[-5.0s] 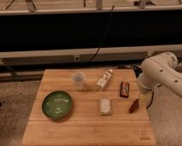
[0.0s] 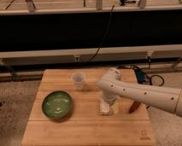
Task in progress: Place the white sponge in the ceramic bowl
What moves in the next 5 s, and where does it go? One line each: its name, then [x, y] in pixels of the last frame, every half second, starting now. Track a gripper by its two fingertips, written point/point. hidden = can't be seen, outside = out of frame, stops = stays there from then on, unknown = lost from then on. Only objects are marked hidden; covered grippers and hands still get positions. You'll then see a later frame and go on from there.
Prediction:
robot's right gripper: [113, 113]/[100, 98] [113, 112]/[99, 99] [112, 111]/[98, 99] [113, 111]/[98, 99] [113, 111]/[98, 100] [113, 111]/[98, 101] [113, 111]/[98, 101] stops

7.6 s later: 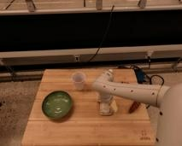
robot's right gripper: [113, 111]/[97, 102] [113, 111]/[97, 103] [113, 111]/[97, 103] [113, 111]/[97, 103] [113, 111]/[97, 103] [115, 108]/[98, 99] [117, 104]/[100, 93] [115, 107]/[98, 97] [113, 109]/[96, 101] [112, 110]/[95, 103] [111, 111]/[96, 105]

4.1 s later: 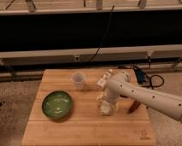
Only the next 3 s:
white sponge: [106, 107] [106, 107] [106, 107] [106, 107] [104, 106] [99, 103] [93, 101]
robot's right gripper: [113, 109]/[95, 101] [112, 110]/[95, 103] [110, 110]/[97, 106] [105, 108]/[103, 107] [104, 106]/[103, 105] [100, 103]/[99, 103] [94, 102]/[93, 101]

